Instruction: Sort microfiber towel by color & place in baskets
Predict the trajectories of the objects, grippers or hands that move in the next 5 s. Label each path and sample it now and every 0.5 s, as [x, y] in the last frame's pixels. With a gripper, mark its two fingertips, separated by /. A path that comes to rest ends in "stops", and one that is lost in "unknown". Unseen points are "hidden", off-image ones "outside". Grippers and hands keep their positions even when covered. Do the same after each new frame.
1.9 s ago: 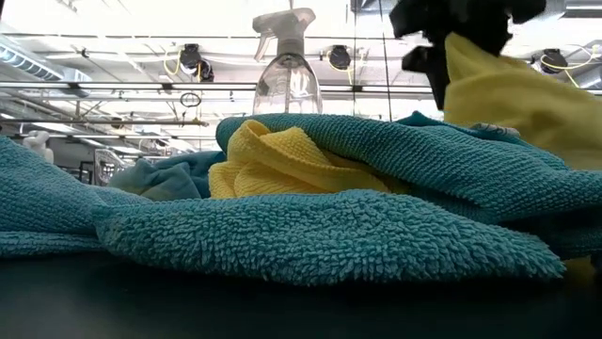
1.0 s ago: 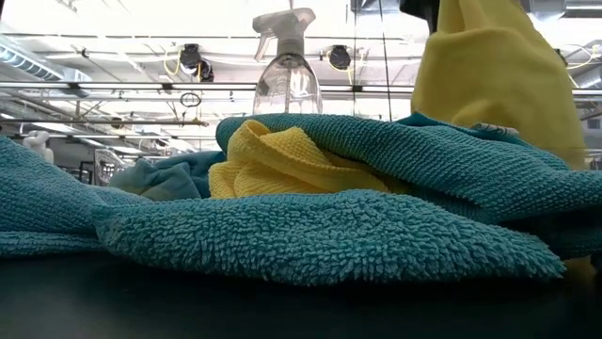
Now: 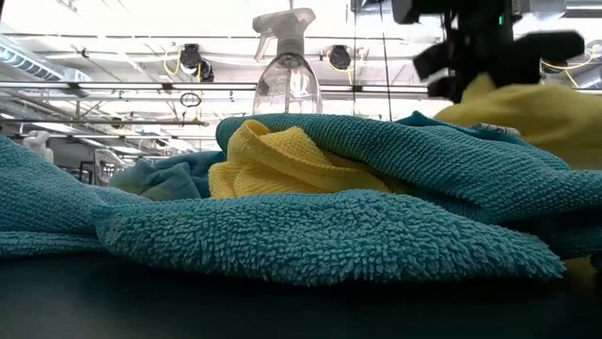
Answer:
yellow microfiber towel: [527, 158] [539, 175] [546, 179] [541, 172] [533, 158] stops
clear spray bottle: [288, 115] [288, 115] [288, 115] [264, 115] [293, 119] [296, 119] [299, 120] stops
robot's left gripper: outside outside outside [370, 33]/[387, 14] outside [436, 19]/outside [444, 84]/[489, 69] [450, 94]/[489, 71] [466, 71]/[506, 44] [477, 82]/[479, 81] [477, 92]/[477, 92]
robot's right gripper: [502, 143]/[481, 145] [502, 205]/[486, 203] [509, 205]/[489, 202] [492, 180]/[475, 179] [478, 130]/[465, 134] [475, 120]/[464, 125] [475, 119]/[464, 125] [472, 118]/[462, 124] [472, 118]/[461, 124] [497, 121]/[481, 128] [503, 61]/[485, 75]

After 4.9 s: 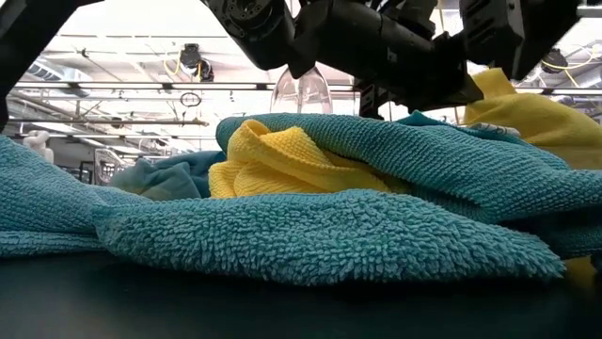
yellow microfiber towel: [533, 161] [533, 161] [533, 162] [531, 157] [529, 153] stops
robot's left gripper: [477, 91]/[477, 91] [476, 94]/[476, 94] [479, 98]/[482, 97] [489, 84]/[493, 82] [491, 40]/[497, 37] outside outside outside [174, 22]/[147, 14] [140, 53]/[112, 59] [152, 74]/[128, 84]
robot's right gripper: [515, 83]/[496, 94] [487, 58]/[479, 63] [478, 117]/[478, 117] [490, 165]/[489, 165] [502, 207]/[502, 207] [498, 187]/[496, 187] [504, 108]/[490, 116] [497, 3]/[467, 33] outside outside/[476, 1] [512, 74]/[426, 99]

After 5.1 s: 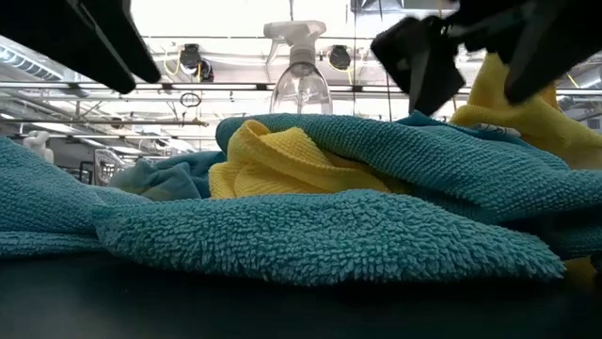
teal microfiber towel with tag: [437, 171] [440, 179] [447, 99] [395, 2] hidden hidden hidden hidden hidden [218, 64] [195, 109]
robot's left gripper: [159, 83]/[132, 92] [190, 107]/[160, 119] [228, 58]/[208, 52] outside outside outside outside outside outside [243, 7]/[243, 7] [206, 92]/[206, 92]
robot's right gripper: [504, 97]/[420, 117] [456, 176]/[417, 174] [423, 71]/[422, 71] outside outside outside outside outside outside outside outside

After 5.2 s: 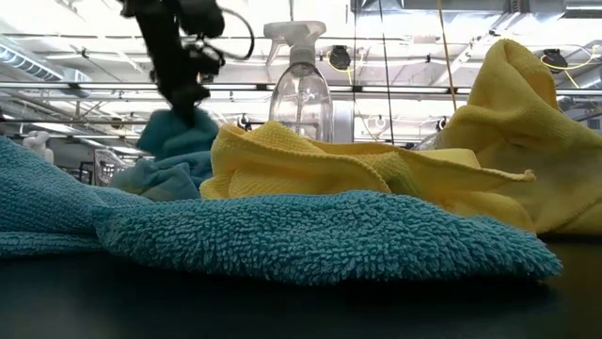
teal microfiber towel with tag: [179, 139] [174, 173] [170, 178] stops
robot's left gripper: [192, 122]/[193, 123] [176, 180]/[177, 181] [169, 200]/[172, 201] [171, 149]/[178, 149] [132, 112]/[136, 107] [88, 100]/[86, 89] [19, 151]/outside [23, 209]/[10, 223] [31, 228]/[30, 228] [94, 139]/[94, 139] [183, 3]/[183, 3]

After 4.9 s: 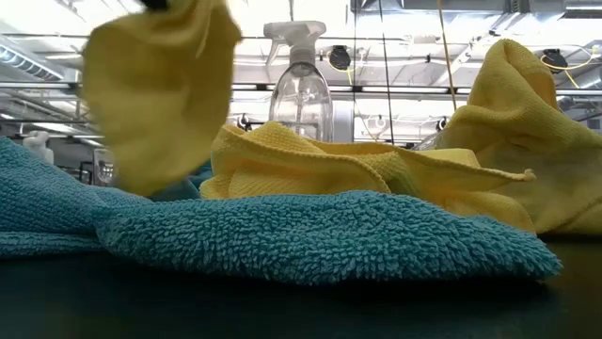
yellow microfiber towel: [160, 90] [248, 9] [293, 0] hidden hidden hidden [413, 1] [492, 20] [527, 67] [562, 113] [571, 130]
robot's left gripper: [169, 27]/[169, 27] outside outside outside outside outside outside outside outside outside outside
robot's right gripper: outside outside outside outside outside outside outside outside [520, 58]/[520, 58] [542, 141]/[542, 141] [549, 179]/[549, 179]

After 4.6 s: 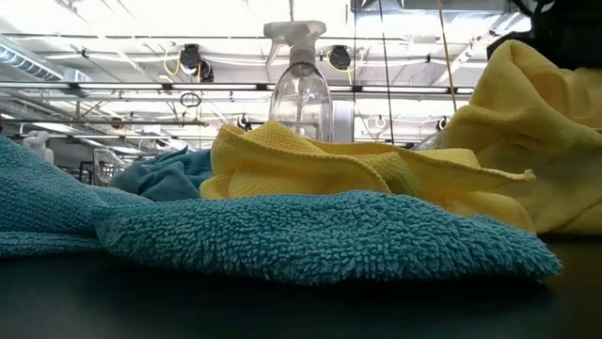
yellow microfiber towel: [569, 122] [571, 132] [574, 143] stops
robot's left gripper: outside outside outside outside outside outside [250, 22]/[246, 28] [260, 75]/[258, 78] [254, 112]/[252, 113] [249, 106]/[247, 104] [258, 83]/[259, 81]
robot's right gripper: [543, 151]/[543, 151] [553, 188]/[553, 188] [580, 217]/[578, 217] [575, 156]/[555, 161] [508, 65]/[491, 81] [419, 43]/[412, 50] [372, 91]/[368, 93] [341, 149]/[338, 148] [323, 179]/[323, 178] [333, 197]/[333, 197] [325, 113]/[325, 113]

